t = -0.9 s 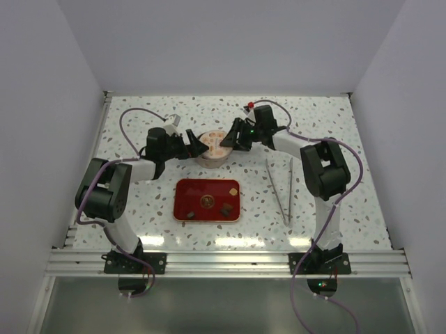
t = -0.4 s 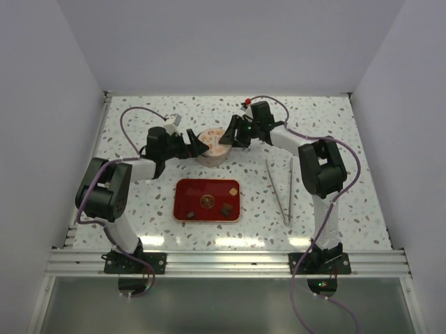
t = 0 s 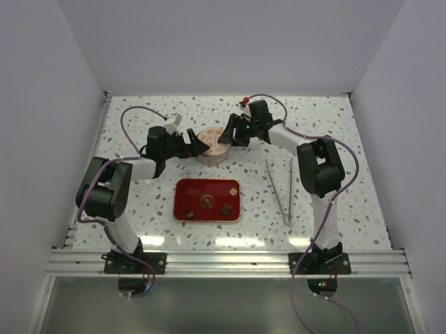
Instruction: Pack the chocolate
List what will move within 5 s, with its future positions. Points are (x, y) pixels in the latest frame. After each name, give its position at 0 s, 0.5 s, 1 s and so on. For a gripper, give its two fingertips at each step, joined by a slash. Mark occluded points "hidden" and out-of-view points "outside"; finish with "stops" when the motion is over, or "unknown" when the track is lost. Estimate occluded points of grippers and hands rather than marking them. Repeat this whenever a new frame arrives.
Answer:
robot's left gripper: (194, 148)/(209, 147) (194, 147)/(209, 147) (194, 147)/(209, 146) (194, 147)/(209, 146) (194, 147)/(208, 146) (193, 147)/(208, 146) (191, 146)/(207, 144) (190, 145)/(206, 144) (189, 144)/(205, 143) stops

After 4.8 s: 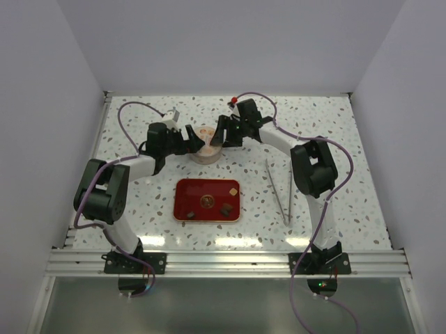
robot's left gripper: (187, 144)/(204, 142) (185, 141)/(203, 139) (180, 141)/(199, 139) (179, 142)/(198, 139) (178, 140)/(197, 137) (179, 137)/(198, 135) (180, 136)/(199, 134) (180, 136)/(199, 134) (181, 137)/(200, 134) (182, 137)/(200, 135) (178, 132)/(197, 131)
robot's right gripper: (211, 144)/(222, 146) (211, 144)/(223, 146) (212, 143)/(223, 145) (211, 142)/(222, 144) (211, 142)/(222, 144) (211, 141)/(222, 143) (211, 133)/(223, 135) (216, 135)/(229, 136) (220, 134)/(233, 134) stops

